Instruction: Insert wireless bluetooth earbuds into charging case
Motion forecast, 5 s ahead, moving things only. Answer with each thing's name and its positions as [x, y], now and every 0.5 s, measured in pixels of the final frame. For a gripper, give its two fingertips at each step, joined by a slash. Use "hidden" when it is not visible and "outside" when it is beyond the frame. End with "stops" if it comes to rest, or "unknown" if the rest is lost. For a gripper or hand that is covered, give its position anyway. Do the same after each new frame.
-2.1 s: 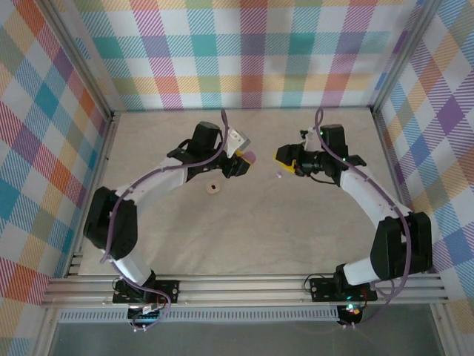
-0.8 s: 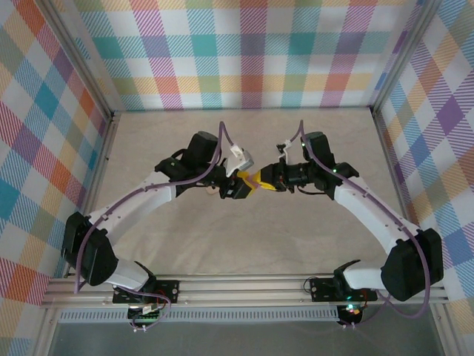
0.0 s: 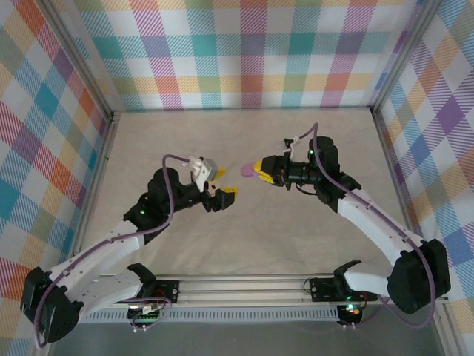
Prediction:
purple charging case: [250, 170] [249, 165] [249, 165] [249, 165] [249, 165] [247, 170] [243, 178] [242, 180] [241, 182] [239, 184] [236, 185]
robot's left gripper: [226, 171]/[238, 188] [242, 169]/[249, 183] [246, 165]/[251, 177] [248, 164]/[251, 174] [249, 164]/[253, 174] [246, 170]/[248, 176] [240, 184]/[242, 189] [240, 187]/[241, 193] [238, 185]/[240, 191] [237, 190]/[238, 195] [234, 191]/[236, 197]
robot's right gripper: [255, 164]/[256, 167] [255, 160]/[256, 162] [255, 161]/[256, 164] [255, 160]/[255, 163] [255, 160]/[255, 163] [260, 157]/[264, 163] [252, 187]/[260, 174] [247, 189]/[255, 173] [247, 184]/[255, 169] [248, 172]/[258, 160] [250, 166]/[261, 158]

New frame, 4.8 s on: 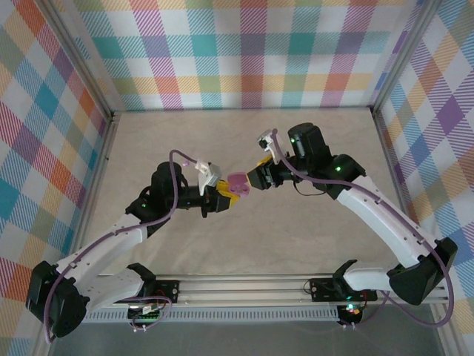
small purple earbud: hidden hidden hidden [279, 174] [279, 175] [279, 176] [275, 179] [256, 187] [236, 195] stops
robot's right gripper: [247, 171]/[258, 162] [273, 158]/[285, 156] [273, 176]/[281, 175] [269, 167]/[276, 166] [275, 169]/[282, 168] [275, 172]/[280, 171] [276, 172]/[279, 172] [263, 179]/[265, 179] [239, 190]/[240, 189] stops

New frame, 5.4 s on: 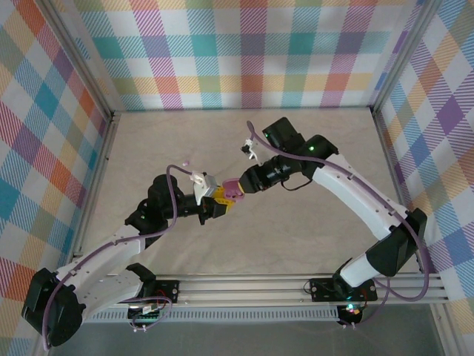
purple charging case: [233, 190] [219, 188] [205, 187] [200, 189] [200, 190] [196, 191] [192, 193] [192, 193] [192, 194] [200, 191] [212, 188]
small purple earbud: [238, 195] [225, 191] [212, 188] [207, 191] [207, 191] [203, 193] [199, 194] [199, 194] [199, 194] [207, 192] [219, 190]
small purple earbud: [186, 163] [186, 163] [186, 163] hidden hidden hidden hidden hidden hidden hidden [256, 173]
robot's left gripper: [230, 195]/[233, 201] [221, 191]/[224, 197] [203, 192]/[207, 198] [198, 196]/[203, 201] [198, 197]/[202, 202] [195, 198]/[199, 203] [190, 200]/[195, 205] [190, 200]/[195, 205] [190, 200]/[195, 205] [198, 198]/[203, 203] [209, 195]/[213, 200]
robot's right gripper: [240, 185]/[246, 182] [254, 159]/[265, 156] [218, 150]/[227, 149] [188, 156]/[197, 156] [183, 153]/[191, 153] [181, 155]/[187, 155] [182, 160]/[189, 159] [187, 161]/[191, 161] [208, 169]/[210, 169] [242, 172]/[244, 172] [255, 171]/[255, 171]

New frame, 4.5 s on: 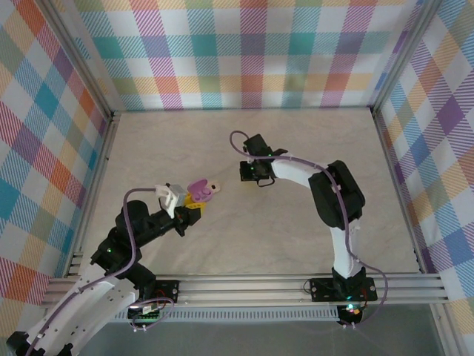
purple charging case: [200, 191] [212, 188] [229, 184] [238, 176] [228, 175] [222, 182] [220, 184] [219, 186] [218, 187] [226, 184] [234, 182]
small purple earbud: [207, 192] [219, 190] [235, 186] [244, 178] [234, 176] [228, 183] [226, 185] [225, 186] [224, 188] [232, 185] [240, 183]
small purple earbud: hidden [256, 173] [269, 174] hidden [248, 163] hidden hidden hidden [250, 162] [256, 160] [261, 157]
robot's left gripper: [198, 198]/[203, 203] [209, 195]/[213, 200] [228, 190]/[232, 195] [239, 182]/[243, 188] [224, 181]/[229, 186] [218, 187]/[222, 192] [217, 189]/[222, 194] [215, 191]/[220, 196] [215, 192]/[219, 197] [216, 192]/[220, 198] [227, 192]/[231, 197]
robot's right gripper: [242, 172]/[244, 172] [255, 171]/[256, 171] [274, 169]/[275, 169] [255, 173]/[256, 172] [267, 151]/[276, 151] [253, 160]/[260, 160] [248, 154]/[256, 156] [253, 157]/[260, 160] [251, 156]/[255, 158] [252, 157]/[254, 157] [268, 142]/[269, 142]

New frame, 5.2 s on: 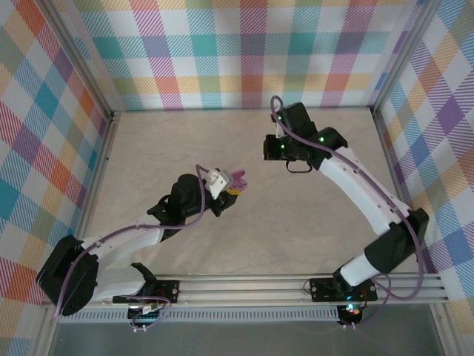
purple charging case: [237, 181] [249, 176] [249, 175] [249, 176] [248, 177] hidden hidden hidden hidden [257, 179] [255, 178]
robot's left gripper: [235, 186]/[239, 191] [249, 181]/[253, 186] [249, 181]/[253, 186] [250, 183]/[253, 189] [249, 183]/[252, 188] [248, 183]/[252, 188] [248, 182]/[252, 188] [249, 184]/[253, 189] [255, 185]/[257, 192] [255, 182]/[258, 188] [254, 180]/[257, 185]
robot's right gripper: [267, 145]/[268, 145] [258, 169]/[258, 169] [251, 172]/[252, 172] [249, 171]/[249, 171] [245, 173]/[249, 172] [244, 175]/[252, 174] [243, 175]/[252, 174] [267, 144]/[276, 145] [253, 162]/[258, 163] [262, 172]/[270, 173] [256, 171]/[262, 178]

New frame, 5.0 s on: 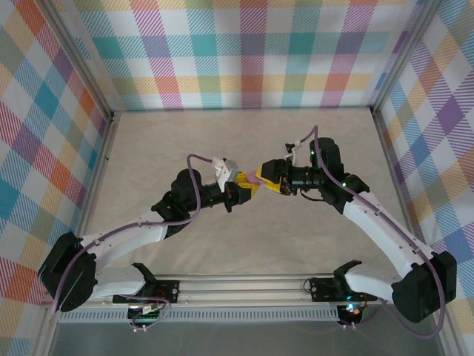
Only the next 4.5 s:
purple charging case: [255, 178] [254, 174] [250, 178] [247, 182] [248, 188] stops
robot's left gripper: [254, 180]/[258, 185] [255, 177]/[258, 182] [236, 169]/[254, 188] [198, 179]/[223, 192] [192, 181]/[218, 193] [186, 181]/[213, 192] [159, 173]/[188, 176] [149, 184]/[175, 185] [155, 178]/[179, 179] [156, 175]/[180, 175]
robot's right gripper: [256, 171]/[262, 178] [255, 167]/[256, 171] [251, 164]/[254, 168] [245, 179]/[249, 181] [245, 182]/[251, 184] [247, 183]/[259, 184] [272, 166]/[296, 165] [306, 171]/[332, 170] [320, 177]/[345, 179] [318, 168]/[343, 169]

